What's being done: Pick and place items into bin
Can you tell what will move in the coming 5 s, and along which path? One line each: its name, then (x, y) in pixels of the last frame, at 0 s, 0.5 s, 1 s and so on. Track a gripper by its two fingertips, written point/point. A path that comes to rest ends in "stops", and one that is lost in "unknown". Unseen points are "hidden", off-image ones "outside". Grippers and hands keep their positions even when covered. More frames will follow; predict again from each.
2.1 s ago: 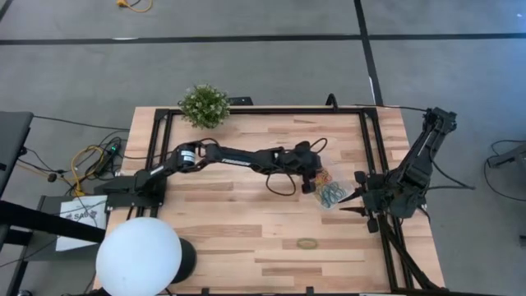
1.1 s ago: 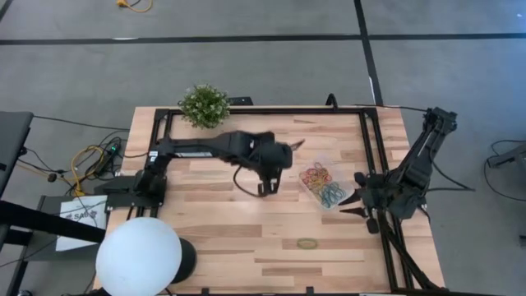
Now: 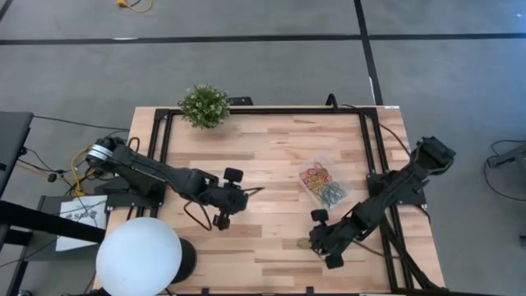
robot's right gripper: (311, 247)/(310, 242) (307, 243)/(307, 238) (307, 240)/(307, 235) (309, 240)/(309, 239) (308, 232)/(307, 232) (308, 244)/(308, 238) (307, 242)/(307, 236) (303, 240)/(303, 240) (324, 188)/(324, 188) (329, 173)/(329, 173) (326, 172)/(327, 169)

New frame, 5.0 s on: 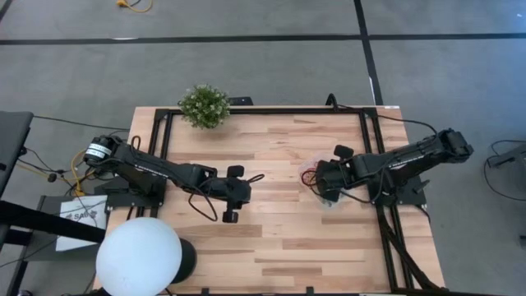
robot's left gripper: (250, 195)/(249, 201) (250, 185)/(250, 191) (220, 152)/(222, 157) (206, 162)/(205, 168) (198, 165)/(196, 171) (199, 171)/(197, 177) (196, 172)/(194, 178) (202, 175)/(200, 180) (205, 178)/(204, 184) stops
robot's right gripper: (326, 172)/(327, 169) (321, 172)/(323, 169) (338, 167)/(339, 164) (348, 176)/(347, 173) (346, 178)/(344, 174) (340, 183)/(338, 179) (335, 187)/(334, 183) stops

